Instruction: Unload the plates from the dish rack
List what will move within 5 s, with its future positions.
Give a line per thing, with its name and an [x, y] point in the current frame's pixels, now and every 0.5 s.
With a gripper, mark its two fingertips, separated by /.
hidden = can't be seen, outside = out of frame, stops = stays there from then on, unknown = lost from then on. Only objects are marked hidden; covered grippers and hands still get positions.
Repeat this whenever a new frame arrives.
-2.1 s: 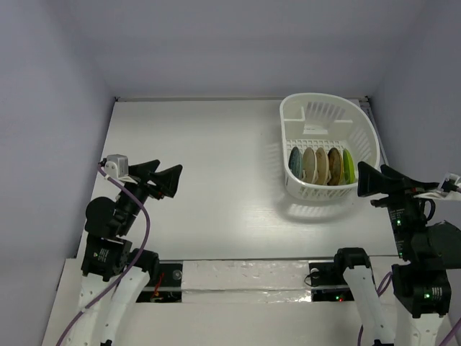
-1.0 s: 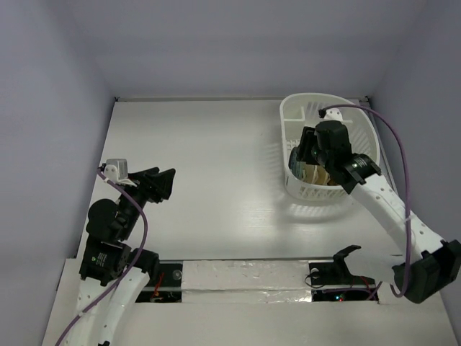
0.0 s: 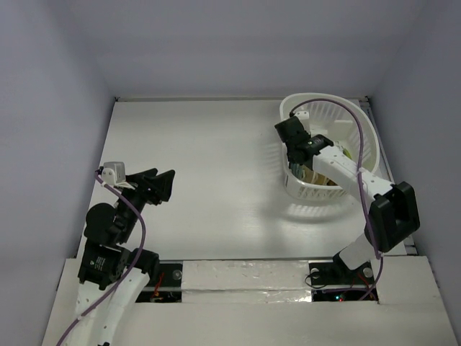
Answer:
blue patterned plate: [296, 164] [297, 162] [294, 147] [262, 143] [208, 161] [205, 171] [206, 175] stops
right gripper: [292, 163]/[300, 161] [294, 159]/[298, 158] [295, 147]/[299, 147] [269, 143]/[272, 144] [218, 157]/[220, 160] [216, 167]/[218, 170] [231, 164]/[233, 166] [272, 154]/[278, 150] [302, 163]/[312, 161] [306, 160]/[310, 159] [307, 155]/[310, 154]

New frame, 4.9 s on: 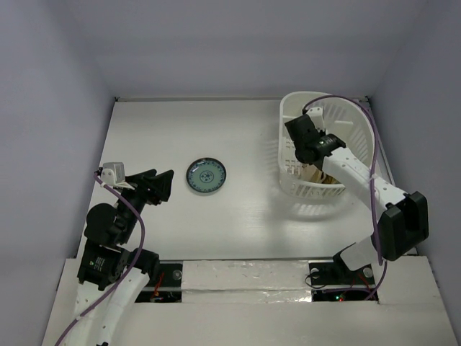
cream plate with black patch: [308, 161] [301, 136] [220, 153] [200, 168] [202, 174] stops
right gripper: [307, 157]/[310, 156] [306, 141]/[310, 141] [232, 150]/[235, 153] [215, 162]/[217, 166] [212, 168]/[218, 176] [236, 153]/[236, 162] [305, 165]/[315, 164] [311, 165]/[322, 164] [313, 161]/[317, 160] [313, 158]/[317, 158] [310, 145]/[315, 145]

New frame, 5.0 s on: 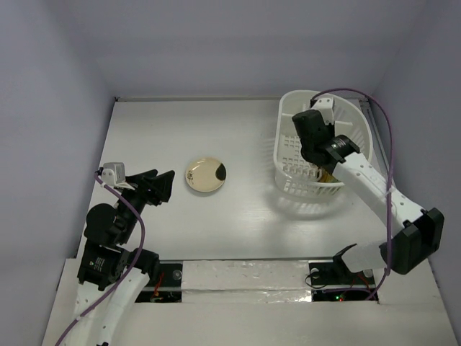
beige plate with small motifs: hidden [249, 133] [202, 169] [202, 172] [204, 174] stops
yellow plate with dark rim: [326, 164] hidden [326, 164] [326, 164] [326, 164] [326, 164] [326, 164] [326, 164] [324, 163] [325, 161] [301, 129]
right gripper: [314, 146]/[318, 146] [263, 133]/[264, 137] [215, 163]/[218, 167] [214, 168]/[218, 172] [214, 168]/[222, 177] [245, 154]/[244, 163] [320, 160]/[330, 159] [320, 164]/[330, 161] [322, 158]/[326, 157] [322, 155]/[326, 153] [306, 138]/[310, 136]

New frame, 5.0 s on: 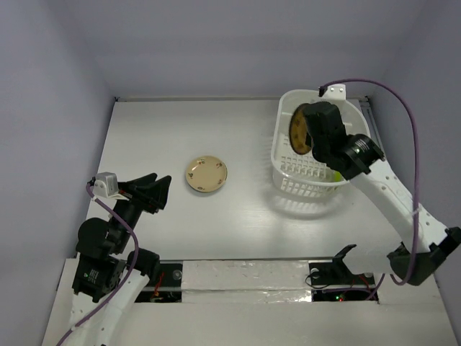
yellow plate with dark rim: [301, 129] [210, 154] [201, 165] [207, 173] stops
right gripper: [306, 138]/[310, 136] [223, 150]/[225, 154] [214, 163]/[218, 167] [210, 169]/[222, 175] [249, 154]/[248, 164] [325, 165]/[336, 162] [330, 167]/[340, 160] [332, 159]/[340, 155] [333, 156]/[340, 153] [332, 153]/[341, 150] [333, 159]/[341, 155]

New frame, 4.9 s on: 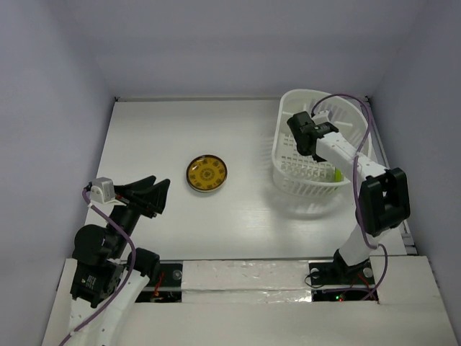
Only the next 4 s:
lime green plate: [339, 165] [337, 165] [337, 164] [340, 156] [295, 117] [205, 167] [202, 171] stops
right gripper: [333, 159]/[341, 155] [333, 159]/[339, 155] [334, 158]/[339, 156] [337, 146]/[341, 145] [309, 125]/[312, 129] [219, 158]/[222, 162] [217, 166]/[221, 171] [219, 165]/[225, 173] [225, 157]/[228, 167]

